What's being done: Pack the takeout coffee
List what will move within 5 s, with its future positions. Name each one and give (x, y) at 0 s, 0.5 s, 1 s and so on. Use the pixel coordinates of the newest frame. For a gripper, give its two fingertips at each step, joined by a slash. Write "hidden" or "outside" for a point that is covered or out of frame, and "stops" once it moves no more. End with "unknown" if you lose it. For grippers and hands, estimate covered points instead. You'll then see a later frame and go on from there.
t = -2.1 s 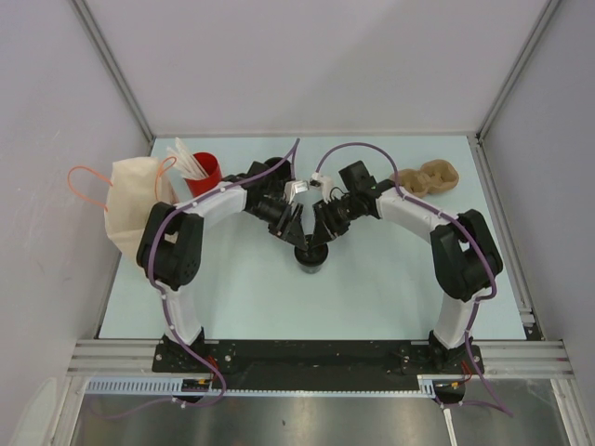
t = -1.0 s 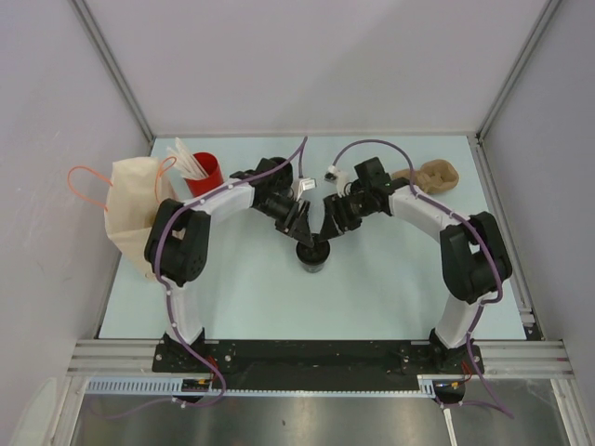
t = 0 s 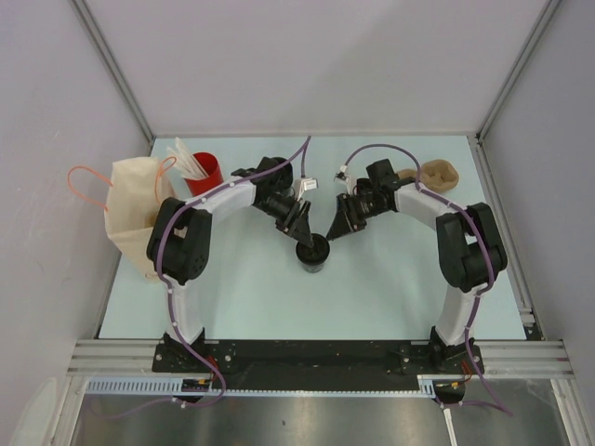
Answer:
robot's right gripper: (327, 238)/(331, 237) (325, 241)/(328, 240) (324, 240)/(325, 240) (325, 238)/(335, 232) (327, 242)/(337, 222) (320, 259)/(330, 229) (314, 259)/(328, 231) (306, 258)/(321, 231) (304, 258)/(319, 230) (303, 259)/(317, 231) (308, 257)/(322, 230)

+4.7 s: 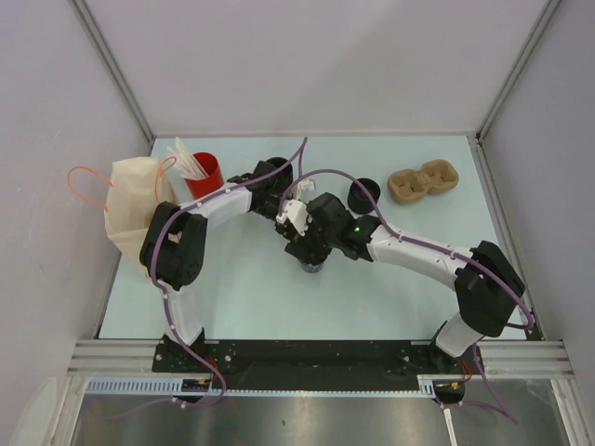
robot's left gripper: (307, 242)/(312, 247) (309, 242)/(314, 247) (308, 242)/(314, 247) (307, 237)/(314, 244) (311, 218)/(319, 228) (288, 186)/(299, 199) (198, 155)/(225, 171) (172, 186)/(201, 194) stops
robot's right gripper: (304, 257)/(318, 229) (311, 257)/(324, 231) (314, 244)/(328, 217) (319, 240)/(333, 213) (323, 247)/(334, 219) (327, 263)/(329, 231) (327, 266)/(323, 239) (320, 263)/(317, 247) (318, 264)/(315, 251) (317, 262)/(315, 255) (315, 256)/(315, 256)

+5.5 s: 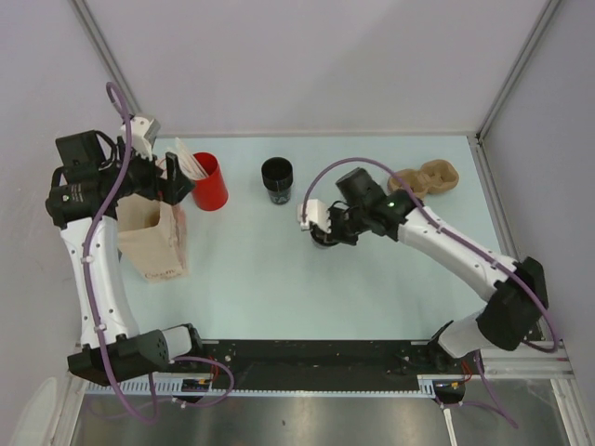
black lidded coffee cup: (324, 232) (356, 219) (363, 233) (364, 231) (367, 229) (369, 226) (372, 219) (382, 209) (388, 205) (394, 202) (394, 193)
paper bag with orange handles: (146, 219) (146, 219) (146, 219) (146, 219) (150, 219) (182, 218) (218, 224) (253, 228) (280, 228) (293, 222) (288, 221)
robot's left gripper: (163, 172)/(194, 183) (138, 183)/(175, 194) (139, 197)/(174, 205) (153, 202)/(170, 206) (165, 204)/(165, 204) (172, 214)/(172, 214) (213, 224)/(213, 224) (255, 226)/(256, 226) (284, 221)/(284, 221) (290, 214)/(290, 214) (294, 208)/(304, 224)
robot's right gripper: (328, 239)/(328, 238) (360, 229)/(360, 229) (366, 238)/(366, 237) (367, 237)/(368, 236) (370, 234)/(371, 233) (373, 232)/(373, 231) (376, 224)/(376, 223) (384, 214)/(385, 214) (391, 209)/(391, 209) (395, 207)/(395, 207) (395, 205)/(396, 205)

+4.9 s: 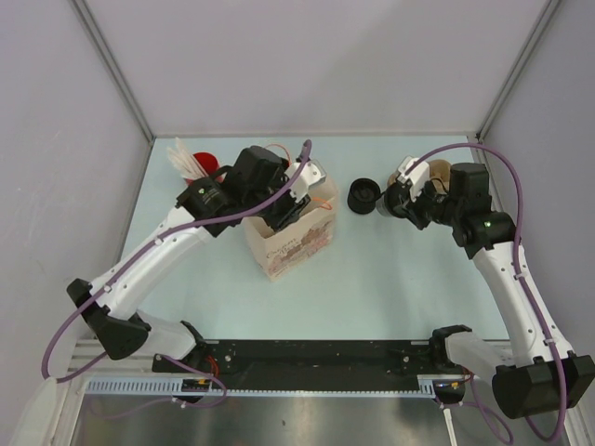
black lidded coffee cup: (395, 201) (389, 167) (353, 143) (311, 173) (294, 192) (300, 198) (300, 199) (303, 202) (308, 204) (311, 206) (314, 205)
robot's left gripper: (292, 208)/(298, 218) (274, 168)/(296, 201) (215, 144)/(247, 168) (233, 147)/(260, 170) (248, 152)/(270, 171) (260, 164)/(268, 172) (263, 167)/(268, 171) (264, 169)/(269, 173) (266, 171)/(268, 172) (262, 167)/(262, 167) (258, 166)/(258, 166)
robot's right gripper: (396, 207)/(396, 206) (393, 180)/(393, 179) (344, 145)/(344, 144) (300, 178)/(300, 177) (294, 187)/(295, 187) (299, 197)/(299, 197) (297, 203)/(298, 203) (293, 200)/(294, 200) (301, 206)/(301, 206) (307, 207)/(307, 207) (311, 209)/(311, 208)

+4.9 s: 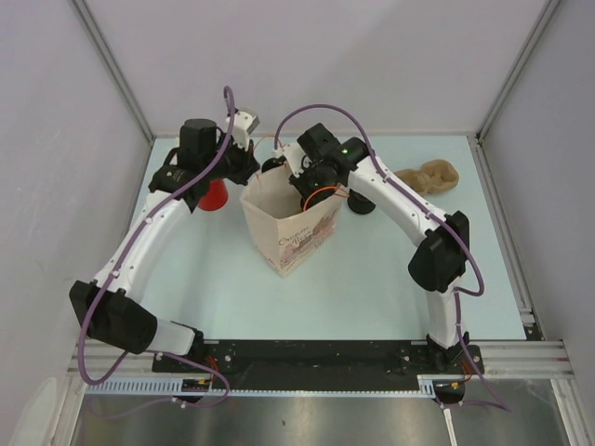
paper bag with orange handles: (292, 218) (293, 217) (293, 217) (293, 217) (293, 216) (294, 217) (295, 217) (295, 218) (299, 218) (302, 218) (304, 217)
robot's left gripper: (259, 166)/(259, 166) (253, 164)/(253, 164) (252, 164)/(252, 164) (251, 164)/(251, 164) (248, 162)/(248, 162) (253, 163)/(253, 163) (253, 163)/(253, 163) (254, 165)/(254, 165) (260, 167)/(266, 170) (260, 167)/(269, 172) (260, 168)/(271, 173)
robot's right gripper: (311, 207)/(311, 207) (312, 209)/(312, 209) (313, 213)/(314, 212) (313, 213)/(313, 212) (313, 214)/(313, 214) (313, 216)/(313, 216) (316, 216)/(316, 216) (318, 217)/(318, 217) (320, 221)/(320, 221) (319, 224)/(321, 220) (315, 227)/(325, 211)

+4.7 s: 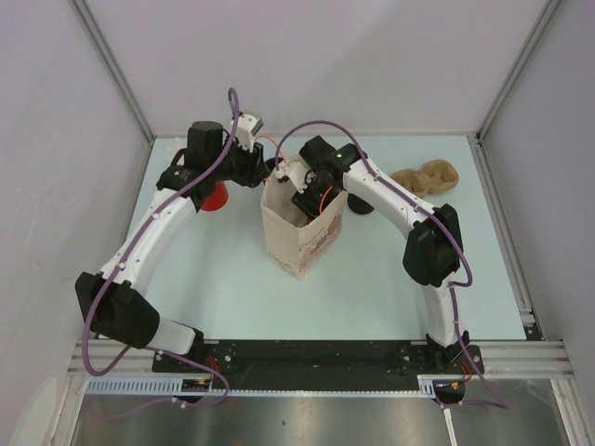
black lidded coffee cup: (314, 216) (317, 216) (320, 216) (324, 216) (328, 217) (332, 219) stops
paper bag with orange handles: (303, 218) (305, 217) (309, 217) (316, 222) (323, 223) (328, 223) stops
robot's left gripper: (260, 167)/(270, 172) (260, 168)/(272, 174) (261, 168)/(273, 175) (261, 169)/(276, 178) (268, 173)/(285, 185) (270, 162)/(290, 181) (258, 135)/(283, 160) (193, 128)/(225, 143) (170, 152)/(201, 158) (178, 168)/(205, 173) (178, 168)/(204, 173)
robot's right gripper: (317, 226)/(323, 217) (312, 228)/(325, 208) (306, 220)/(321, 195) (301, 209)/(318, 184) (300, 186)/(319, 158) (321, 172)/(344, 142) (376, 165)/(404, 139) (411, 154)/(446, 140) (417, 160)/(453, 150) (414, 166)/(448, 155) (416, 167)/(449, 157)

